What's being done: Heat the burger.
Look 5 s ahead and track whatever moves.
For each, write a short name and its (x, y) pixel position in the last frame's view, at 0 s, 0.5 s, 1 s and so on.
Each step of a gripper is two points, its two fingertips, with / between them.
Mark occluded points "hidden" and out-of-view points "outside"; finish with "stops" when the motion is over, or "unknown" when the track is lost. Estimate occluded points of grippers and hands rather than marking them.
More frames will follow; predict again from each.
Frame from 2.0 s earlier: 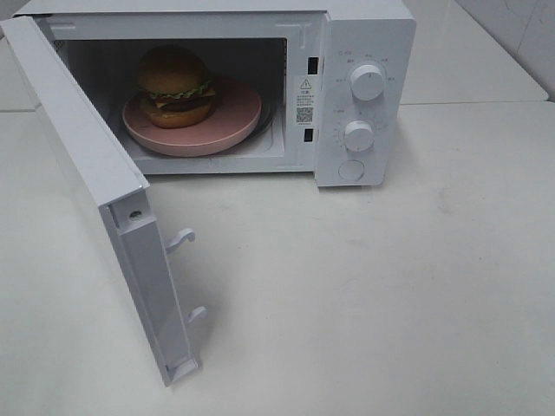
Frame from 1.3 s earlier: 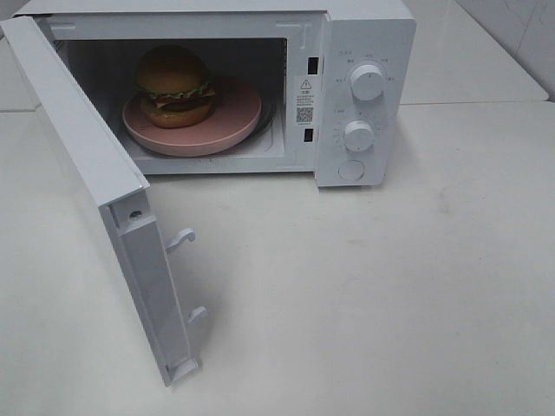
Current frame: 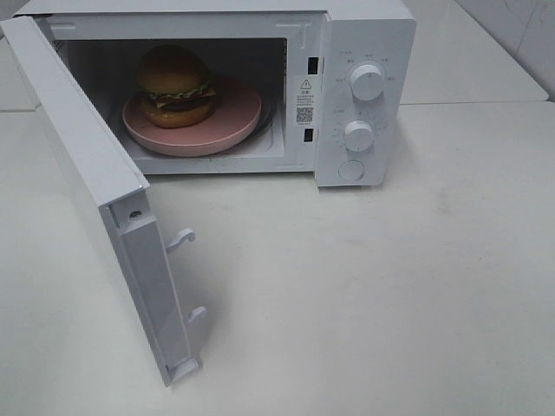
white microwave door: (97, 187) (97, 187) (97, 187) (97, 187) (103, 185) (114, 180) (124, 176) (157, 149) (176, 119) (177, 108) (177, 104)
left gripper: outside outside outside outside outside outside (88, 172)/(94, 179) (128, 135)/(133, 142) (163, 94)/(169, 100) (190, 90)/(197, 96) (221, 94)/(228, 100)

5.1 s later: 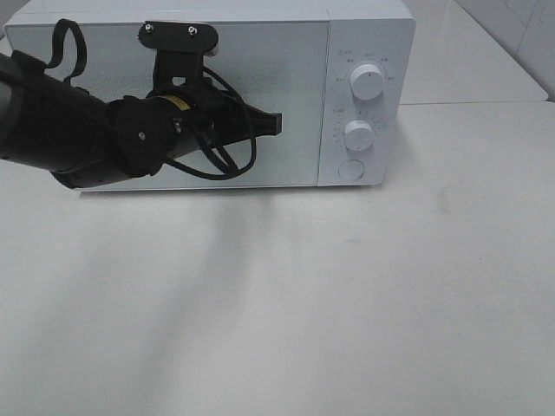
left gripper: (227, 94)/(234, 101) (237, 142)/(242, 150) (246, 190)/(250, 200) (256, 238)/(258, 250) (109, 204)/(106, 215) outside outside outside outside outside outside

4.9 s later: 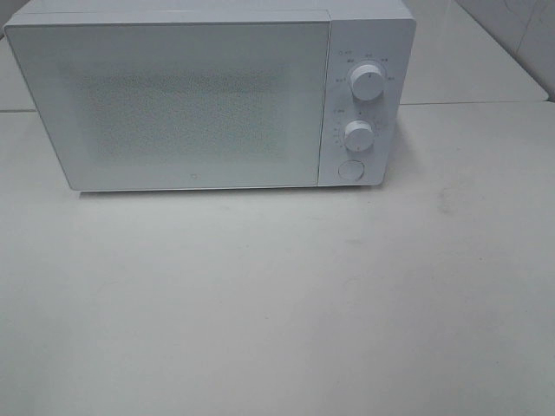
right gripper: outside outside outside outside (510, 96)/(519, 85) (450, 99)/(467, 92) (417, 111)/(443, 108) (383, 123)/(420, 123) (352, 133)/(398, 136) (333, 136)/(385, 136) (327, 133)/(382, 134)

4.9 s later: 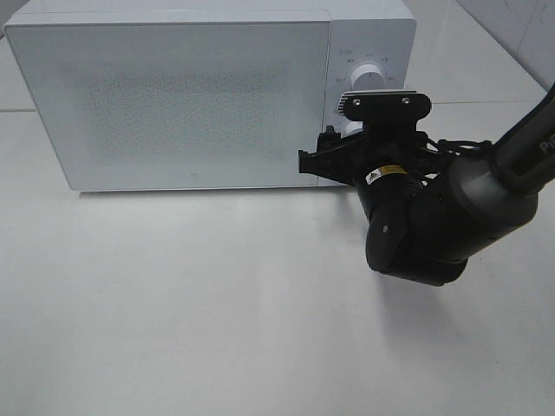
right gripper: (328, 133)/(382, 134) (325, 133)/(382, 134) (340, 133)/(374, 136) (343, 133)/(372, 136) (345, 129)/(371, 141) (352, 124)/(366, 146) (359, 123)/(359, 149) (363, 122)/(354, 150) stops

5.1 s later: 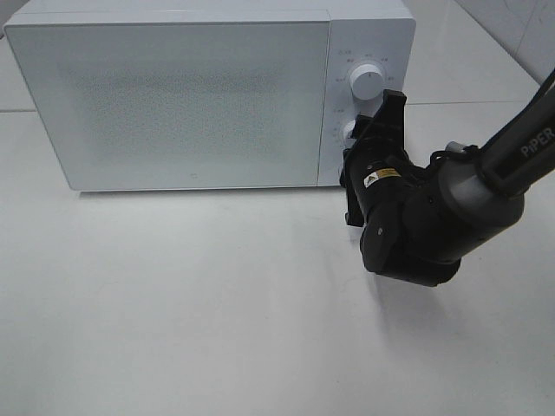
right gripper: (364, 120)/(351, 153) (360, 119)/(351, 180) (346, 127)/(358, 187) (339, 169)/(363, 206) (360, 248)/(370, 252) (408, 301)/(408, 288) (449, 311)/(446, 297) outside outside outside outside

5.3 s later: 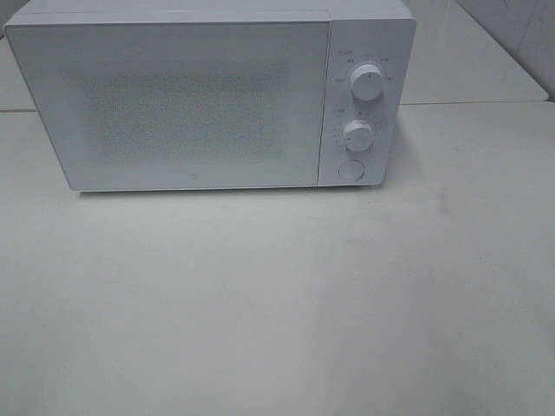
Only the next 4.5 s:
right gripper: outside (528, 84)/(532, 66) (495, 84)/(500, 68) (452, 96)/(458, 84) (426, 118)/(433, 110) (377, 158)/(384, 154) (347, 177)/(354, 175) (349, 178)/(355, 178) (364, 179)/(368, 187) (370, 190)/(372, 198)

